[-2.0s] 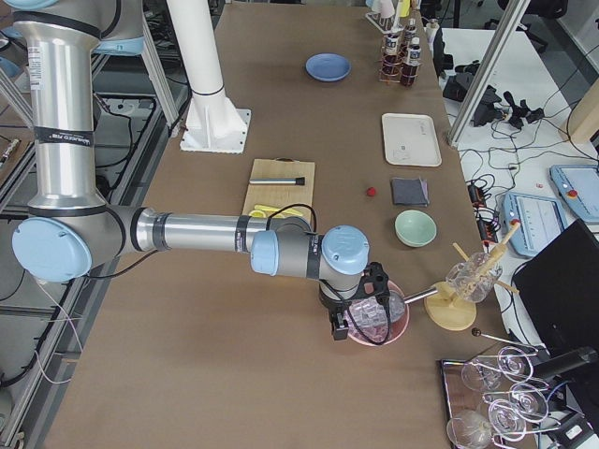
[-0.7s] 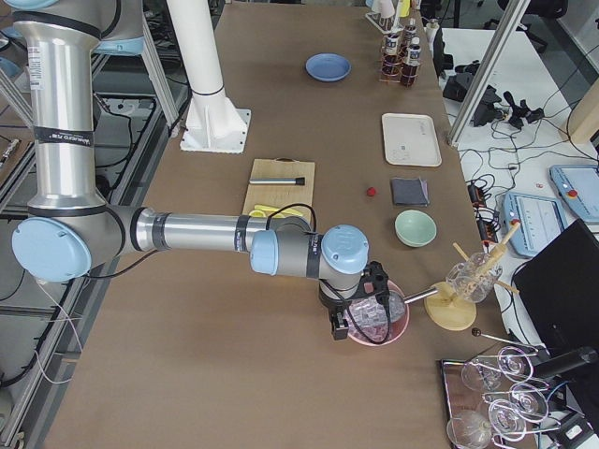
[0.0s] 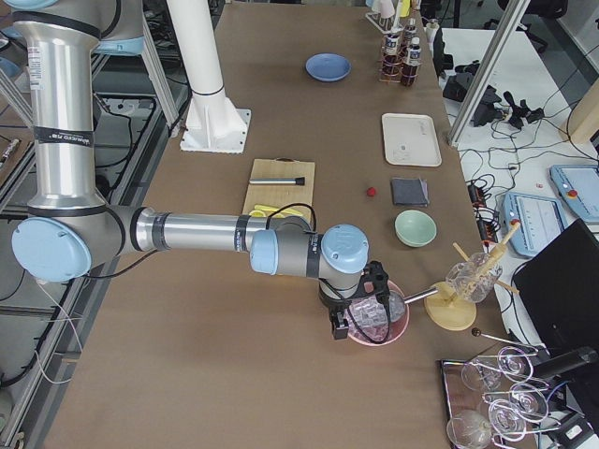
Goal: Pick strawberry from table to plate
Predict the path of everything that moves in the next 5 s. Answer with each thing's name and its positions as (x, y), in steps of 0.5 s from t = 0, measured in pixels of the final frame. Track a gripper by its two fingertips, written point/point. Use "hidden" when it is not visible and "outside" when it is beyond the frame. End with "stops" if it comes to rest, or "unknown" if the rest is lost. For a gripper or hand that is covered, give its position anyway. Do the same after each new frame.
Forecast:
robot's left gripper: outside outside outside outside (348, 4)/(345, 9) (345, 24)/(343, 30) (341, 46)/(339, 52) (338, 53)/(336, 57) stops
robot's right gripper: (329, 296)/(336, 331) (329, 297)/(336, 331) (333, 291)/(341, 325) (341, 254)/(354, 285) (344, 221)/(354, 248) (343, 209)/(349, 232) stops

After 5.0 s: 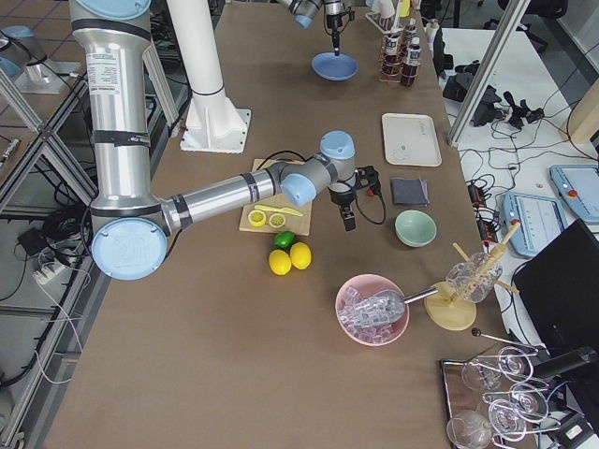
blue plate: (334, 66) (334, 84) (335, 102) (335, 116) (336, 121) (337, 125) stops
robot's left gripper: (336, 57)/(336, 57) (338, 64)/(338, 64) (337, 84)/(337, 84) (331, 105)/(331, 105) (334, 110)/(334, 110) (334, 108)/(335, 111) (342, 81)/(343, 89) (349, 42)/(348, 49) (346, 13)/(343, 20) (345, 7)/(342, 14) (345, 6)/(343, 13)
robot's right gripper: (342, 207)/(349, 229) (342, 207)/(349, 230) (341, 208)/(348, 230) (341, 208)/(348, 230) (341, 207)/(348, 229) (342, 205)/(349, 227) (345, 196)/(351, 217) (355, 180)/(359, 200) (365, 170)/(368, 188) (371, 176)/(374, 193) (370, 183)/(373, 198)

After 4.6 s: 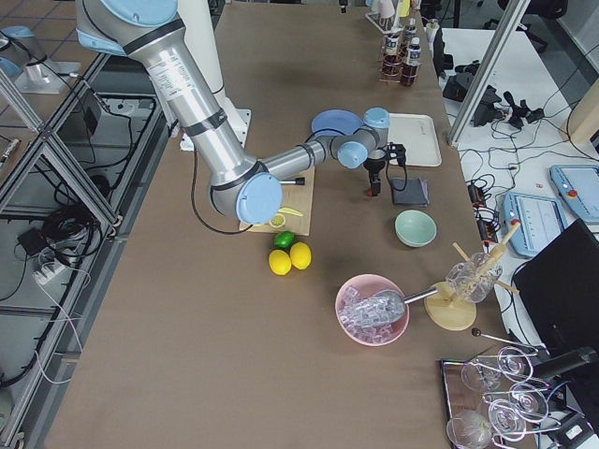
robot's right gripper: (371, 178)/(374, 195) (370, 184)/(373, 198) (371, 187)/(372, 194) (371, 171)/(372, 178) (358, 137)/(357, 143) (339, 126)/(337, 131) (332, 126)/(331, 132) (334, 127)/(333, 132) stops

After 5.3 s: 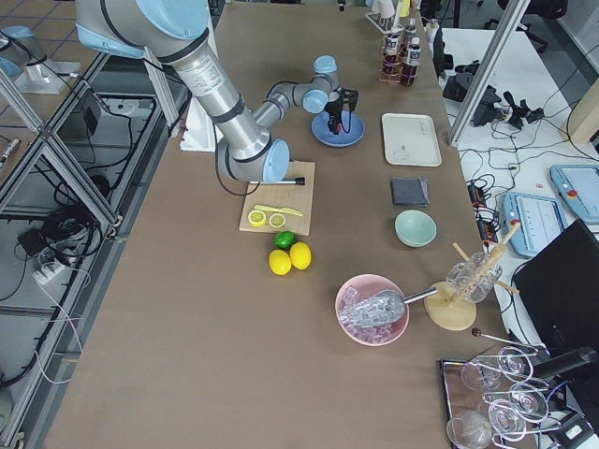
robot's left gripper: (343, 5)/(341, 12) (343, 5)/(341, 12) (341, 5)/(339, 11) (342, 3)/(340, 10) (343, 2)/(341, 9) (341, 1)/(339, 8) (334, 1)/(334, 8) outside/(329, 3) outside stops
robot's right gripper: (339, 125)/(337, 134) (346, 115)/(343, 129) (366, 131)/(365, 148) (373, 173)/(378, 193) (359, 234)/(372, 258) (322, 285)/(333, 316) (311, 301)/(318, 334) stops

